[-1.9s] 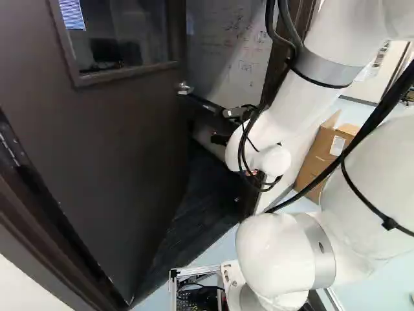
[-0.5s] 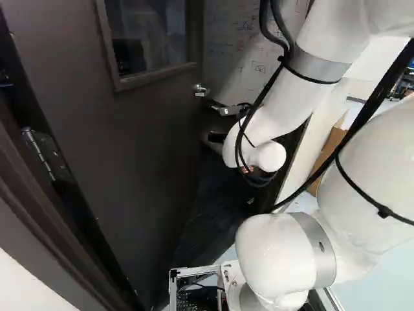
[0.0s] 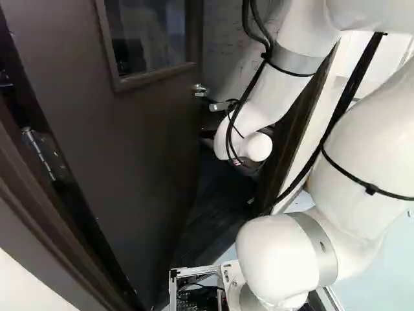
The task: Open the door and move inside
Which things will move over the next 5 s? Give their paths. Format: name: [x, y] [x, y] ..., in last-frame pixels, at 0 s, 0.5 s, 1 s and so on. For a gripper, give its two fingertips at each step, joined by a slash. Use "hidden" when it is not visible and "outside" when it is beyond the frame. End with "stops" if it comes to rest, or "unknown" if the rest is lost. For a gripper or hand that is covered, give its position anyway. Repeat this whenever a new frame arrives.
dark brown door with window: [122, 124] [122, 124] [122, 124] [119, 124] [114, 125] [108, 125] [103, 126] [97, 126] [92, 127] [86, 128] [83, 129]
robot's right gripper: [202, 128]/[227, 124] [192, 125]/[216, 120] [184, 123]/[208, 118] [177, 122]/[201, 118] [169, 122]/[193, 118] [161, 122]/[185, 118] [151, 122]/[176, 118] [141, 123]/[166, 118] [130, 125]/[156, 119] [120, 130]/[148, 122] [116, 136]/[145, 127]

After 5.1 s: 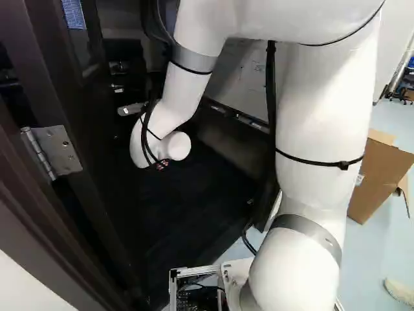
dark brown door with window: [82, 129] [82, 129] [75, 131] [65, 134] [60, 135] stops
robot's right gripper: [116, 137]/[145, 128] [110, 144]/[142, 133] [100, 153]/[134, 138] [98, 159]/[133, 143] [112, 160]/[146, 144] [127, 158]/[160, 144] [141, 153]/[172, 141] [145, 152]/[176, 140] [158, 148]/[187, 138] [178, 144]/[206, 137] [197, 141]/[225, 137]

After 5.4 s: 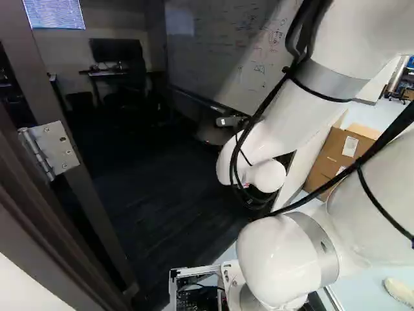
dark brown door with window: [59, 136] [59, 136] [59, 136] [56, 141] [54, 146] [52, 150] [59, 143] [70, 137] [74, 140] [67, 159] [64, 162]

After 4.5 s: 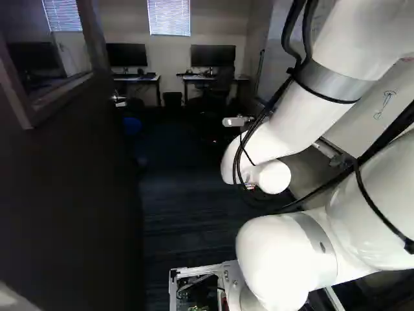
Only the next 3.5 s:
dark brown door with window: [67, 159] [64, 162] [61, 166] [56, 172] [51, 188] [45, 227] [36, 267] [29, 279]

